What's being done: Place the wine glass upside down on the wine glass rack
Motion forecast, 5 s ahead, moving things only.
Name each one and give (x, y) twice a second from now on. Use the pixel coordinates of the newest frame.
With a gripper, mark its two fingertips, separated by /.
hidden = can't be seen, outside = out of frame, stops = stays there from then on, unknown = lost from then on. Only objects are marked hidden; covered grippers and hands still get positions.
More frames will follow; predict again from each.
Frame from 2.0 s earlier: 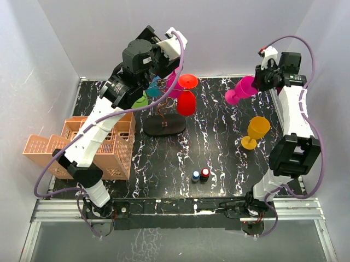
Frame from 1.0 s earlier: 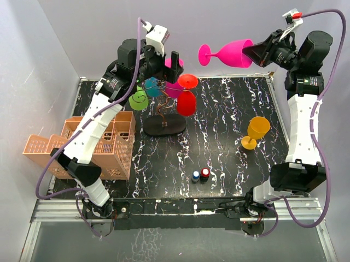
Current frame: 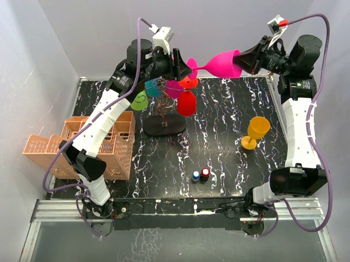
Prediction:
pink wine glass: (219, 65) (217, 66) (214, 67) (203, 72) (181, 95) (157, 125) (151, 123) (154, 115) (155, 111) (151, 110) (147, 109)
robot's left gripper: (184, 68)/(192, 70) (189, 70)/(193, 71) (189, 69)/(190, 69) (178, 66)/(178, 66) (158, 73)/(158, 74) (138, 103)/(138, 105) (140, 96)/(140, 98) (143, 89)/(143, 90) (143, 87)/(143, 88) (139, 86)/(139, 87) (135, 85)/(136, 86)
robot's right gripper: (230, 58)/(231, 57) (229, 58)/(230, 57) (227, 61)/(230, 58) (225, 67)/(236, 57) (235, 67)/(248, 54) (234, 74)/(247, 65) (233, 75)/(245, 67) (232, 77)/(245, 68) (232, 80)/(244, 71) stops

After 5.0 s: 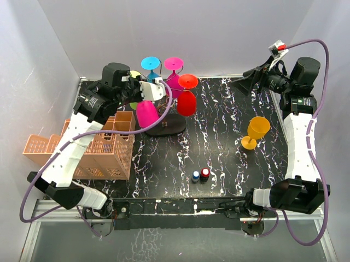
pink wine glass: (147, 109) (142, 113) (143, 116) (146, 115) (146, 115) (147, 115) (147, 115) (149, 115) (150, 115) (151, 116) (154, 116)
robot's left gripper: (135, 85)/(135, 86) (130, 90)/(131, 91) (130, 92)/(130, 93) (134, 91)/(134, 93) (140, 93)/(140, 94) (140, 93)/(141, 96) (141, 93)/(143, 98) (143, 91)/(145, 97) (144, 91)/(146, 98) (146, 92)/(149, 99) (146, 92)/(150, 98)

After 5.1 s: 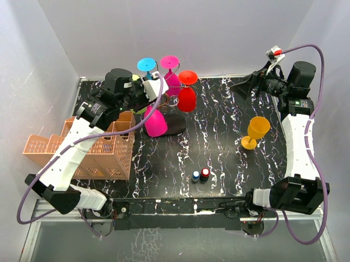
pink wine glass: (154, 116) (154, 117) (152, 116) (149, 112) stops
yellow-orange wine glass: (256, 132) (256, 132) (256, 132) (256, 132) (256, 132) (256, 132) (256, 132) (256, 132) (257, 119) (255, 87) (244, 65)
robot's left gripper: (146, 92)/(150, 98) (147, 91)/(151, 97) (149, 93)/(153, 101) (150, 95)/(156, 104) (149, 92)/(158, 109) (142, 79)/(156, 100) (141, 79)/(155, 99) (140, 79)/(155, 99) (133, 74)/(151, 94) (116, 63)/(140, 77) (122, 56)/(146, 69)
robot's right gripper: (230, 87)/(242, 78) (231, 86)/(243, 78) (231, 87)/(243, 78) (232, 87)/(245, 78) (244, 92)/(263, 85) (260, 118)/(280, 116) (264, 124)/(276, 123) (266, 126)/(270, 125) (268, 119)/(269, 119) (268, 81)/(269, 81) (261, 53)/(262, 53)

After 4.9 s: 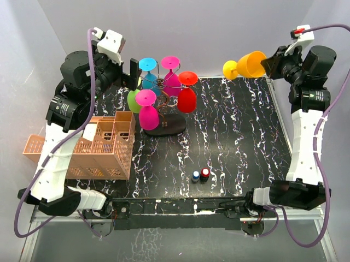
yellow-orange wine glass: (247, 65) (233, 65) (219, 64) (207, 64) (207, 65) (207, 66) (205, 68) (202, 70) (195, 70) (192, 83) (194, 98)
robot's left gripper: (117, 58)/(142, 69) (139, 57)/(159, 68) (158, 61)/(174, 68) (170, 67)/(179, 67) (175, 73)/(180, 73) (177, 72)/(180, 72) (179, 75)/(181, 74) (180, 75)/(180, 75) (171, 71)/(172, 71) (164, 66)/(165, 67) (176, 76)/(176, 77)
robot's right gripper: (262, 61)/(264, 60) (244, 44)/(245, 43) (229, 48)/(230, 48) (224, 54)/(224, 54) (223, 56)/(224, 55) (223, 56)/(223, 55) (220, 57)/(220, 56) (217, 59)/(218, 58) (220, 65)/(226, 58) (233, 62)/(241, 56) (237, 64)/(245, 59)

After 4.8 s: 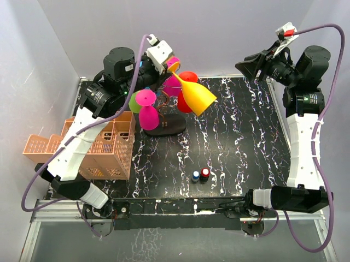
yellow-orange wine glass: (194, 93) (193, 102) (192, 108) (188, 107) (185, 107) (181, 108) (178, 109) (175, 111) (173, 114) (172, 116) (174, 118)
robot's left gripper: (171, 72)/(172, 73) (181, 81)/(182, 82) (177, 83)/(178, 84) (176, 84)/(176, 85) (173, 84)/(173, 85) (171, 85)/(171, 86) (168, 85)/(168, 86) (165, 87)/(166, 88) (165, 89)/(165, 91) (164, 91)/(164, 92) (166, 92)/(166, 93)

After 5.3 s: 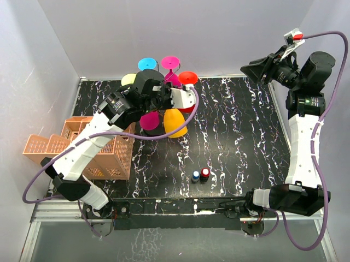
yellow-orange wine glass: (174, 118) (176, 119) (179, 118) (180, 119) (178, 120) (176, 118) (175, 116) (177, 116) (177, 116) (176, 115) (174, 111)
robot's left gripper: (167, 93)/(167, 94) (169, 93)/(169, 94) (173, 92)/(173, 93) (174, 94)/(174, 95) (174, 96)/(175, 98) (176, 96)/(176, 100) (177, 95)/(178, 101) (177, 93)/(179, 100) (178, 93)/(180, 100) (179, 94)/(181, 101) (180, 95)/(182, 102)

